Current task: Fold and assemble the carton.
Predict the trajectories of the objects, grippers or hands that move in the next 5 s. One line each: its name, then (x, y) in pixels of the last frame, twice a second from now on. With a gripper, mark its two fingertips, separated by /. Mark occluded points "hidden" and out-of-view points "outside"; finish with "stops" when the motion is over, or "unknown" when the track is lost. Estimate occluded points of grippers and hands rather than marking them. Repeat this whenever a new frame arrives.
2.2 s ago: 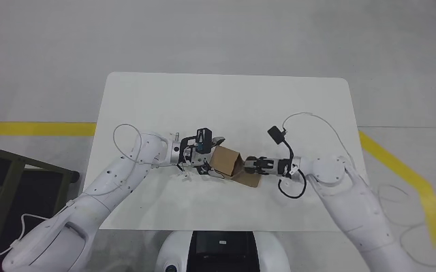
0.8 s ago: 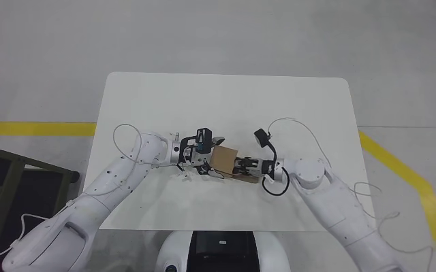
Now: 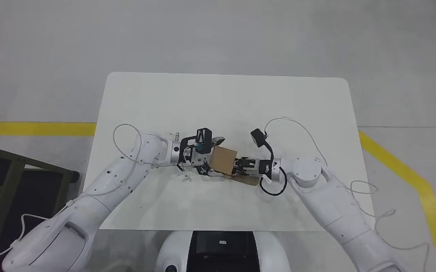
robot's right gripper: (224, 164)/(224, 164) (234, 164)/(234, 164) (258, 164)/(258, 165) (259, 176)/(261, 176) (254, 177)/(257, 178) (246, 173)/(248, 174) (240, 168)/(242, 169) (234, 163)/(241, 166) (237, 157)/(248, 163) (246, 155)/(257, 161) (250, 156)/(259, 162)

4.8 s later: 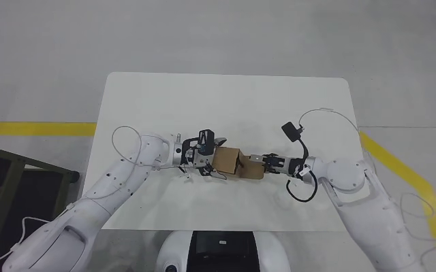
robot's left gripper: (226, 139)/(225, 180) (230, 141)/(229, 182) stops
robot's right gripper: (249, 157)/(259, 162) (249, 157)/(259, 162) (248, 156)/(257, 162) (243, 159)/(248, 166) (244, 164)/(246, 167) (245, 168)/(249, 172) (248, 172)/(251, 175) (243, 171)/(246, 176) stops

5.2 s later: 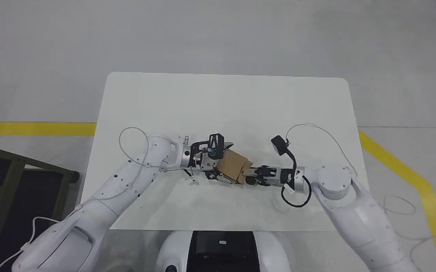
robot's left gripper: (232, 144)/(231, 184) (232, 144)/(230, 184) (232, 144)/(231, 184) (232, 144)/(231, 184) (231, 144)/(230, 184) (231, 143)/(230, 184) (231, 143)/(230, 184) (231, 144)/(230, 184) (231, 143)/(230, 184) (222, 140)/(224, 180) (187, 111)/(198, 150)

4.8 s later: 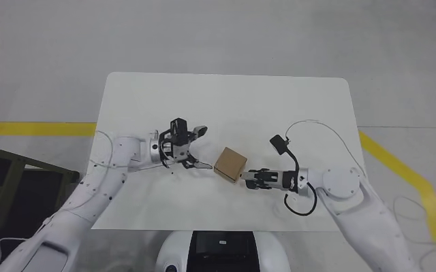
brown cardboard carton: (230, 165) (230, 165) (230, 165) (230, 165) (230, 165) (235, 155) (235, 156) (235, 156) (235, 156) (234, 155) (234, 148)
robot's left gripper: (206, 127)/(211, 169) (162, 85)/(183, 119) (144, 76)/(171, 104) stops
robot's right gripper: (240, 175)/(246, 178) (236, 179)/(243, 181) (227, 188)/(235, 188) (211, 202)/(231, 199) (208, 189)/(228, 191) (226, 166)/(247, 170) (229, 166)/(256, 158) (220, 173)/(252, 160) (217, 171)/(252, 157) (225, 164)/(250, 155) (223, 158)/(244, 152)

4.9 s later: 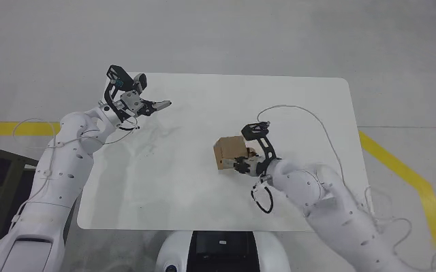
brown cardboard carton: (231, 152) (245, 133) (260, 114) (274, 95) (266, 111) (247, 137) (246, 149) stops
robot's right gripper: (222, 161)/(245, 155) (239, 140)/(246, 141) (281, 105)/(265, 111) (301, 106)/(274, 108) (289, 119)/(269, 123) (261, 140)/(257, 147) (248, 153)/(259, 159) (241, 158)/(263, 160) (237, 152)/(266, 153) (275, 134)/(301, 127) (312, 116)/(346, 113)

